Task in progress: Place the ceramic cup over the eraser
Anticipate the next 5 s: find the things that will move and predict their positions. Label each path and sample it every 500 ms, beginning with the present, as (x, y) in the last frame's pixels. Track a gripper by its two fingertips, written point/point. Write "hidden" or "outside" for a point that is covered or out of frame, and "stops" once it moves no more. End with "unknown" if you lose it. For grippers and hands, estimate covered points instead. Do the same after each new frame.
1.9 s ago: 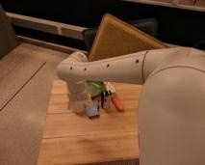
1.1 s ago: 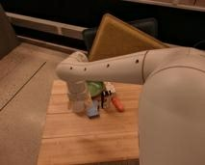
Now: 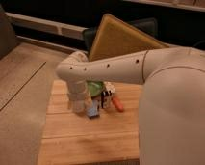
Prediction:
robot's right gripper: (72, 109)/(92, 107) (70, 106)/(90, 104) (56, 95)/(75, 87) (58, 95)/(76, 86) (62, 94)/(79, 85) (68, 97)/(84, 91) (68, 97)/(85, 92) (61, 96)/(77, 91) (61, 96)/(77, 91) (65, 98)/(81, 92) (64, 102)/(80, 96)

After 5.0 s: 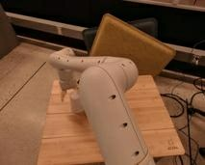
white ceramic cup: (77, 102) (75, 103) (71, 100) (68, 97) (69, 87) (90, 87) (104, 89) (109, 88) (108, 86) (108, 88) (108, 90)
robot's right gripper: (64, 102)/(80, 96) (67, 104)/(79, 100) (72, 101)/(74, 101) (68, 94)/(69, 93) (70, 84)/(71, 84) (91, 83)/(93, 83) (112, 87)/(113, 87) (111, 86)/(113, 86) (112, 80)/(113, 80) (112, 84)/(113, 85) (112, 86)/(114, 86)

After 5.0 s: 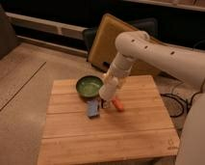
white ceramic cup: (108, 90) (106, 90) (107, 95) (111, 98) (112, 99) (107, 98) (106, 99) (107, 101) (107, 100) (109, 103) (109, 105)
black and white eraser: (106, 100) (106, 100) (106, 101) (109, 103) (110, 105) (107, 104) (106, 104) (107, 105) (107, 104) hidden hidden
robot's right gripper: (112, 86)/(114, 86) (109, 86)/(111, 86) (109, 91)/(110, 92) (114, 95)/(116, 96) (114, 94)/(115, 94) (108, 93)/(109, 94) (108, 96)/(109, 96) (108, 97)/(110, 97) (108, 96)/(109, 96) (109, 98)/(111, 99) (110, 101)/(112, 101)

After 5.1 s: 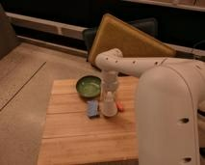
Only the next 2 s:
robot's right gripper: (109, 101)/(112, 101) (109, 101)/(112, 101) (107, 101)/(114, 101) (101, 101)/(120, 101) (100, 100)/(121, 100)

